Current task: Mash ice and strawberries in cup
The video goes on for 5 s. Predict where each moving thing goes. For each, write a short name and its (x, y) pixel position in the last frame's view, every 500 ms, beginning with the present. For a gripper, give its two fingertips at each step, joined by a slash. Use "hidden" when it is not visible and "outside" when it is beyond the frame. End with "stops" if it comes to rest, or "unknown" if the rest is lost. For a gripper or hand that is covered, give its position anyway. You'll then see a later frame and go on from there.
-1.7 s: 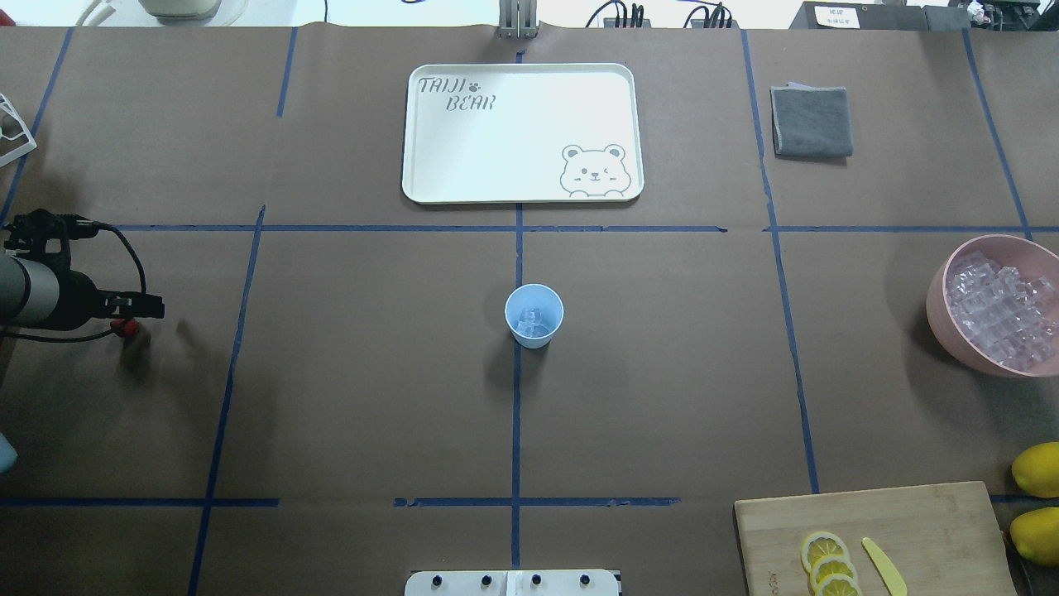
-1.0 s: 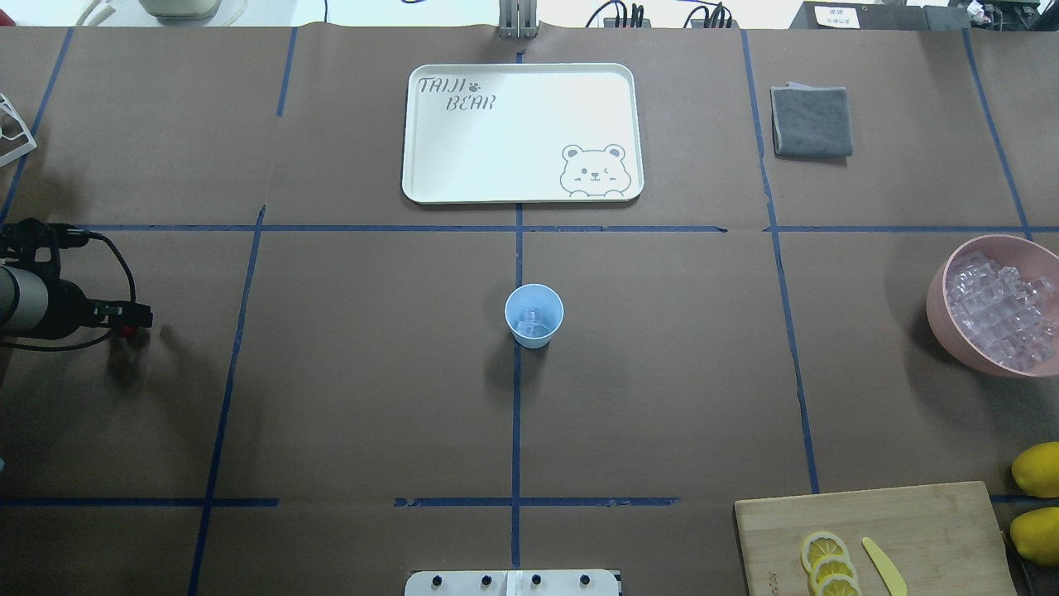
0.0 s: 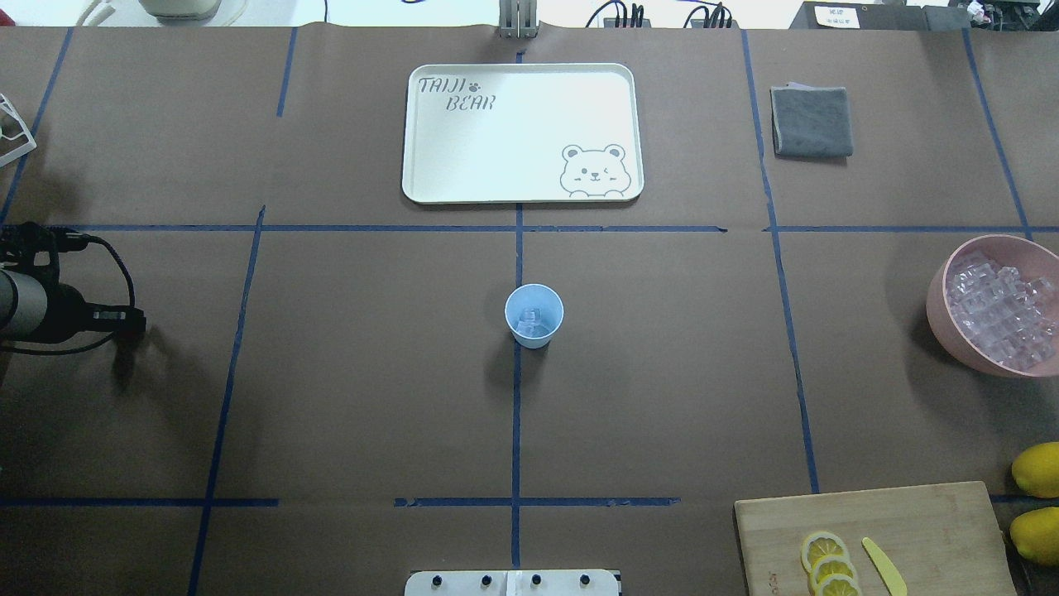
red strawberry: (127, 329) hidden hidden hidden (414, 278) (491, 289) (527, 294) (529, 302) (530, 309) stops
robot's left gripper: (101, 327)/(140, 328) (114, 327)/(135, 327) (149, 314)/(171, 314) (276, 267)/(299, 262) (404, 284)/(427, 277) (499, 291)/(522, 283) (517, 298)/(539, 290) (520, 308)/(542, 300) (498, 309)/(561, 294) (444, 285)/(512, 273) (266, 261)/(338, 263)

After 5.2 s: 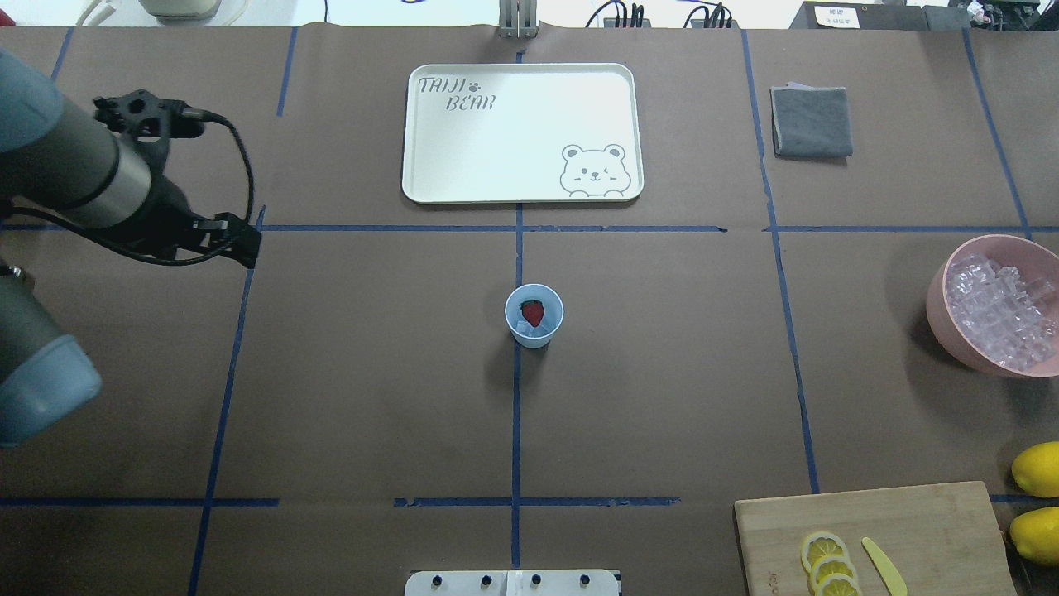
steel muddler with black tip: (3, 306) (3, 306) (3, 306) (3, 306) (3, 306) (3, 306) (3, 306) (3, 306) (3, 306) (7, 319) (53, 249)
robot's left gripper: (176, 257)/(250, 262) outside/(67, 271) outside/(15, 287) outside/(4, 302) outside/(2, 292) outside/(25, 296) outside/(30, 303) outside/(27, 307) outside/(21, 309) (3, 303)/(22, 302) (68, 208)/(85, 209)

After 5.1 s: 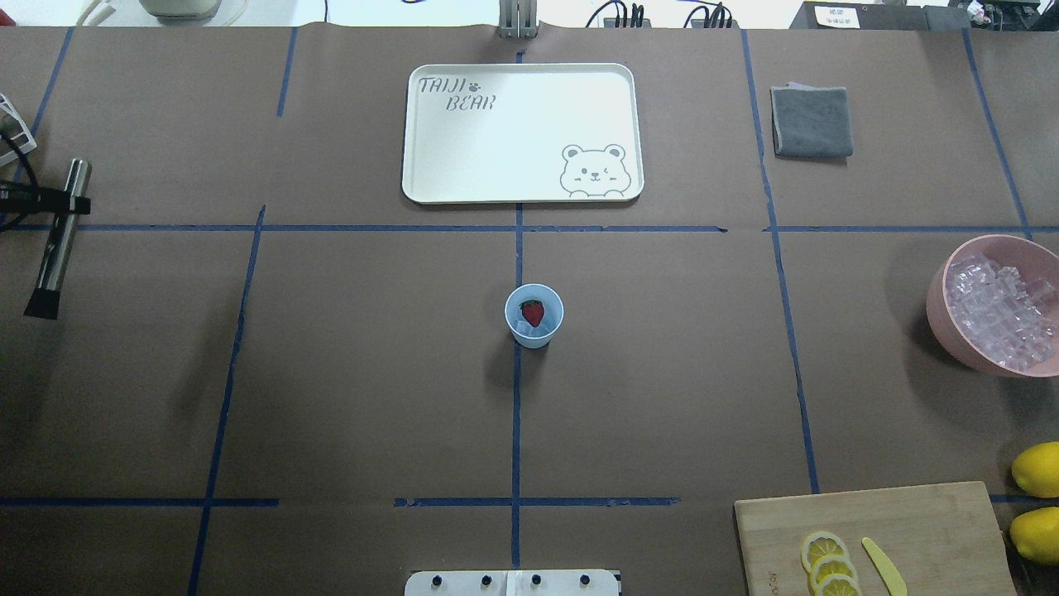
steel muddler with black tip: (60, 238) (140, 151) (264, 125) (390, 165) (438, 193) (473, 218) (498, 225) (526, 238) (534, 249) (534, 259) (534, 268)
robot's left gripper: (83, 188)/(99, 190) (188, 83)/(206, 88) (309, 96)/(329, 103) (394, 125)/(412, 131) (431, 161)/(451, 169) (473, 185)/(494, 197) (511, 174)/(533, 187) (529, 193)/(549, 205) (537, 218)/(557, 230) (536, 225)/(555, 237) (532, 231)/(551, 243)

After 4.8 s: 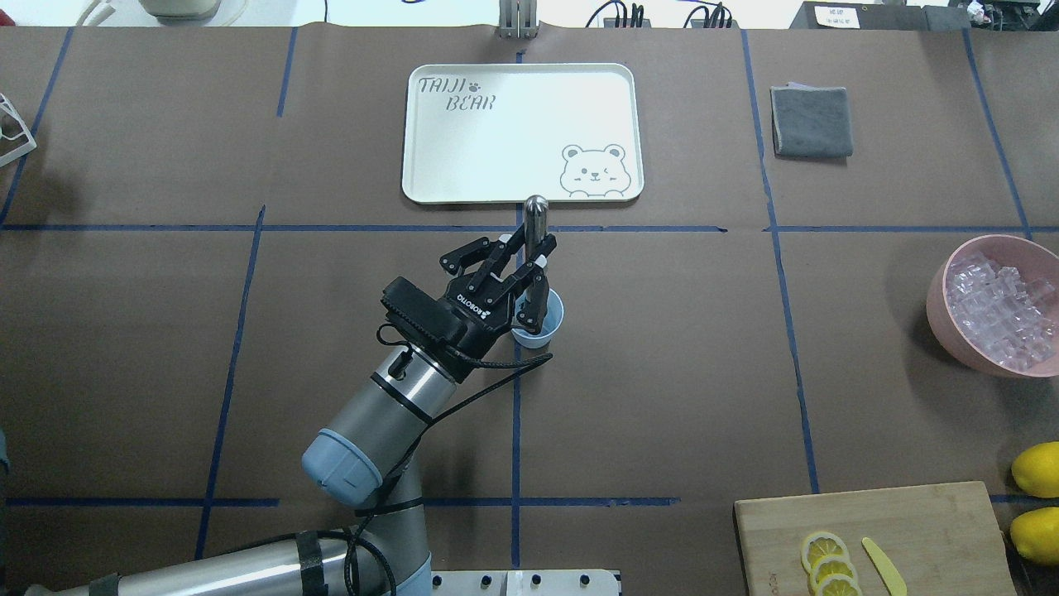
steel muddler with black tip: (534, 265) (533, 271) (532, 278) (532, 279) (534, 255) (514, 197) (478, 157) (409, 172) (300, 218) (207, 232) (100, 295)
robot's left gripper: (534, 228)/(553, 240) (531, 238)/(550, 249) (531, 250)/(550, 261) (530, 248)/(550, 258) (532, 222)/(552, 233) (515, 159)/(537, 171) (461, 104)/(481, 113) (382, 137)/(399, 140) (293, 187)/(309, 183) (152, 219)/(168, 211) (93, 272)/(110, 263)

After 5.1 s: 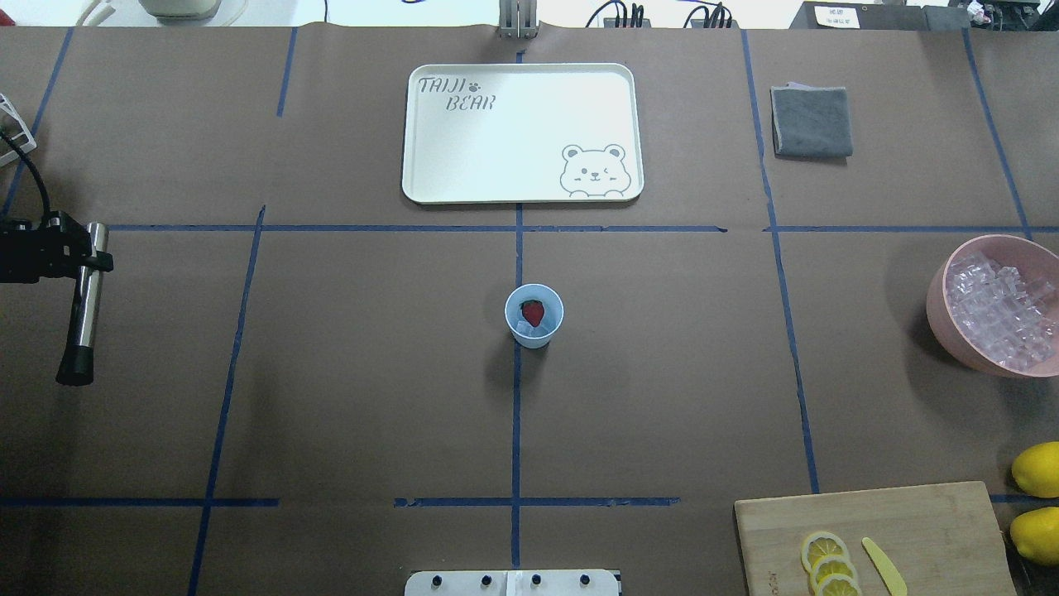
steel muddler with black tip: (84, 305) (20, 302) hidden hidden (0, 311) stops
robot's left gripper: (88, 274)/(106, 266) (24, 273)/(43, 270) outside outside outside/(10, 313) outside/(5, 319) outside/(5, 319) outside/(23, 312) outside outside outside

